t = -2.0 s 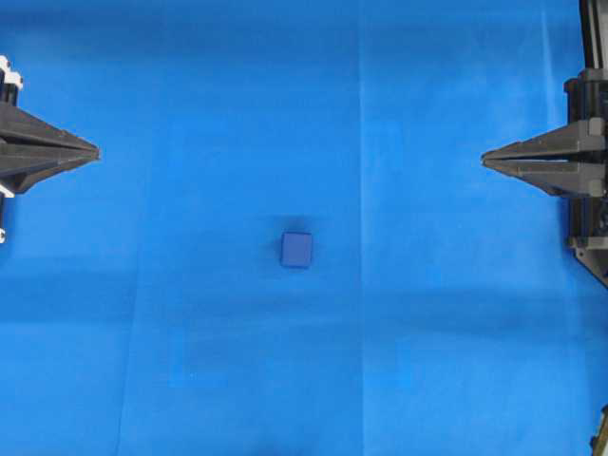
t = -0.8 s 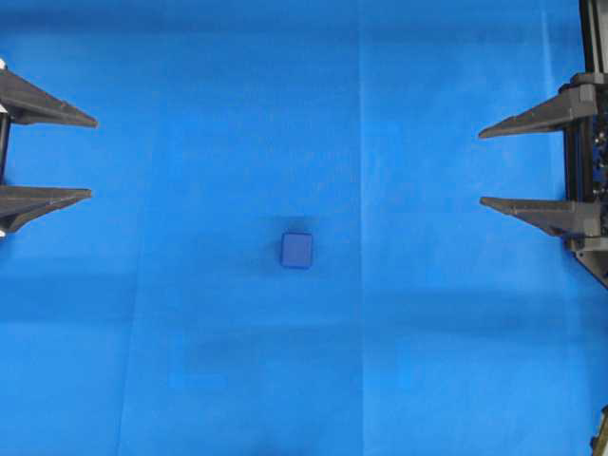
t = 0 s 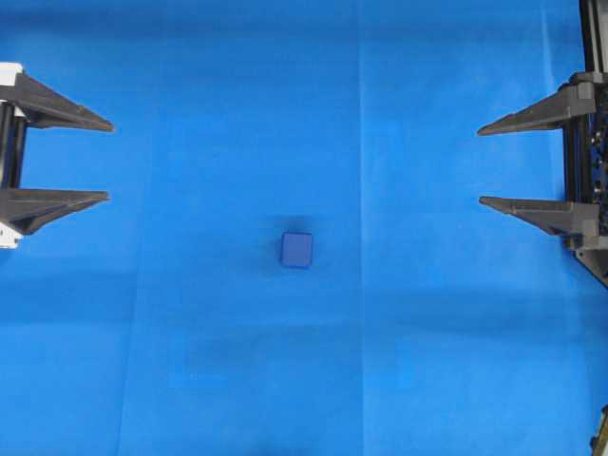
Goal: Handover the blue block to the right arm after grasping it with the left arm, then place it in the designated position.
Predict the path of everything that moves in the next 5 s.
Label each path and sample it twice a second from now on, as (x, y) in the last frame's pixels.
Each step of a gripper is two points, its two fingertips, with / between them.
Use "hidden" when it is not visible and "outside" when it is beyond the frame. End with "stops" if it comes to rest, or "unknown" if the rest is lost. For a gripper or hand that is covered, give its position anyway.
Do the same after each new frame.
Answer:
robot's left gripper: (112, 118)/(101, 204) (193, 122)/(186, 208) (309, 125)/(306, 213) (349, 133)/(348, 219) (340, 153)/(341, 232) (323, 173)/(324, 249) (326, 174)/(327, 251) (327, 175)/(327, 252) (327, 175)/(328, 252) (331, 176)/(332, 253) (325, 191)/(326, 262)

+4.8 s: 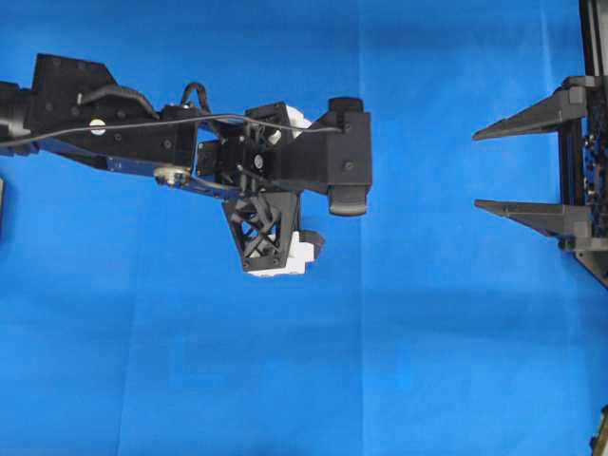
blue block: hidden hidden (296, 249) (296, 248) (296, 247) (297, 240) (300, 230) (303, 221) (301, 213) stops
robot's left gripper: (329, 184)/(331, 258) (322, 201)/(324, 267) (309, 219)/(312, 280) (307, 224)/(310, 283) (307, 239)/(308, 272) (307, 239)/(309, 273) (311, 228)/(313, 265) (319, 211)/(319, 254) (318, 202)/(317, 247) stops

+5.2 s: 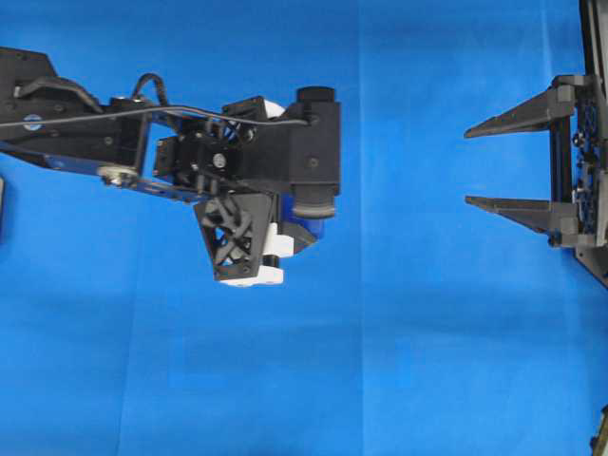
blue block: (303, 214) (292, 203) (259, 195) (259, 195) (259, 195) (260, 193) (260, 189) stops
robot's left gripper: (322, 202)/(321, 247) (311, 190)/(309, 237) (277, 176)/(272, 224) (276, 175)/(271, 224) (276, 175)/(271, 224) (276, 173)/(272, 222) (277, 168)/(273, 216) stops
robot's right gripper: (475, 210)/(469, 126) (475, 210)/(469, 125) (473, 209)/(468, 124) (470, 208)/(465, 123) (469, 214)/(465, 124) (470, 222)/(475, 154) (471, 230)/(480, 187) (470, 230)/(479, 190) (470, 230)/(478, 190) (469, 229)/(478, 190) (441, 230)/(442, 190)

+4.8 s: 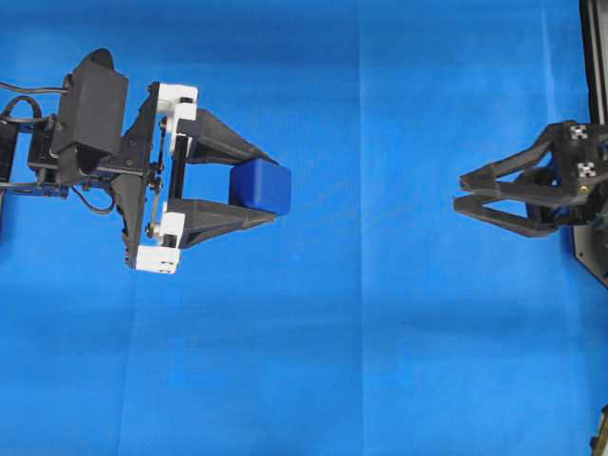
blue block: (260, 187) (260, 187) (260, 187) (260, 187) (260, 187) (260, 188) (260, 190) (273, 192) (335, 178) (352, 178) (368, 178)
robot's left gripper: (277, 167)/(273, 216) (277, 167)/(273, 216) (277, 167)/(273, 216) (277, 168)/(274, 216) (277, 169)/(273, 218) (277, 170)/(273, 218) (278, 174)/(274, 223) (280, 159)/(272, 246) (264, 158)/(254, 245) (259, 158)/(249, 245) (259, 158)/(249, 245)
robot's right gripper: (462, 230)/(468, 190) (393, 234)/(384, 195) (322, 242)/(298, 205) (273, 239)/(242, 200) (268, 230)/(238, 193) (263, 202)/(247, 182) (264, 203)/(247, 183) (271, 204)/(254, 184) (347, 191)/(335, 170) (372, 190)/(362, 166) (371, 208)/(365, 163)

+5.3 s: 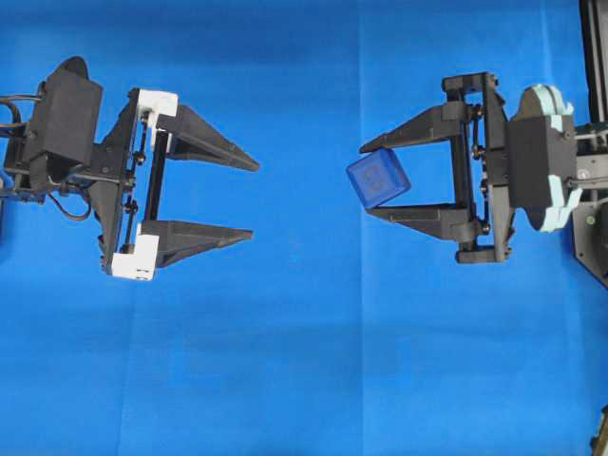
blue block: (378, 178) (379, 178) (379, 178) (395, 177) (403, 178) (402, 182) (376, 200) (336, 226) (295, 253) (287, 258) (285, 258)
robot's right gripper: (373, 204)/(370, 160) (373, 203)/(370, 159) (373, 203)/(371, 159) (380, 198)/(379, 156) (398, 203)/(398, 163) (397, 204)/(397, 164) (370, 228)/(369, 189) (326, 273)/(322, 239) (287, 282)/(285, 251) (280, 287)/(278, 256) (280, 285)/(279, 255)

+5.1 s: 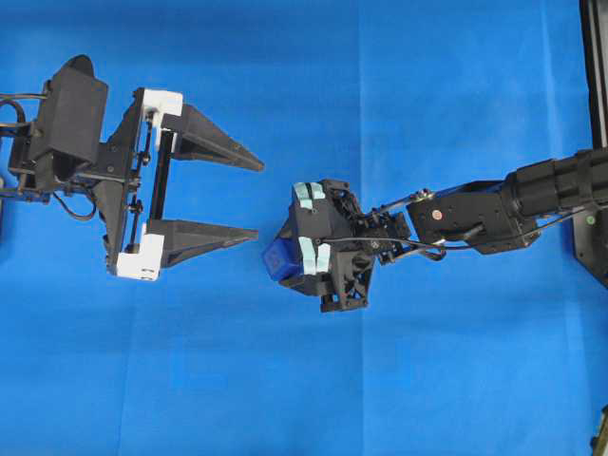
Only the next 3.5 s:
blue block: (285, 258) (296, 255) (307, 251) stops
robot's right gripper: (280, 285)/(279, 254) (285, 295)/(284, 237) (302, 275)/(301, 215) (349, 235)/(353, 166) (396, 212)/(401, 139) (397, 225)/(393, 146) (403, 236)/(391, 160) (403, 233)/(392, 158)

